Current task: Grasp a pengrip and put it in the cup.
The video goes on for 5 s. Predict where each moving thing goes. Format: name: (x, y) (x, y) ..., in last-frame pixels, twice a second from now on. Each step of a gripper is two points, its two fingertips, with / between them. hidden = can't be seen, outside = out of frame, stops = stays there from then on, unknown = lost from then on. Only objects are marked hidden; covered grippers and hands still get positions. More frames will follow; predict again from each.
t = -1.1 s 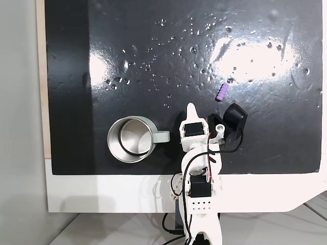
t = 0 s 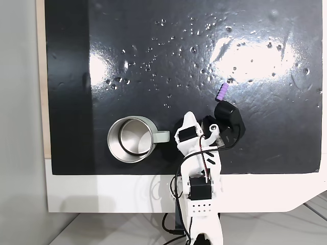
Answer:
purple pen grip: (222, 92) (222, 92) (222, 92) (222, 92) (222, 92) hidden hidden hidden hidden hidden (169, 124)
gripper: (195, 113)/(195, 113) (198, 118)/(198, 118) (210, 121)/(210, 121) (222, 110)/(216, 104) (229, 106)/(215, 99) (238, 98)/(218, 89) (235, 97)/(217, 89) (228, 97)/(216, 93) (225, 98)/(225, 98) (204, 106)/(203, 106) (164, 130)/(164, 129)

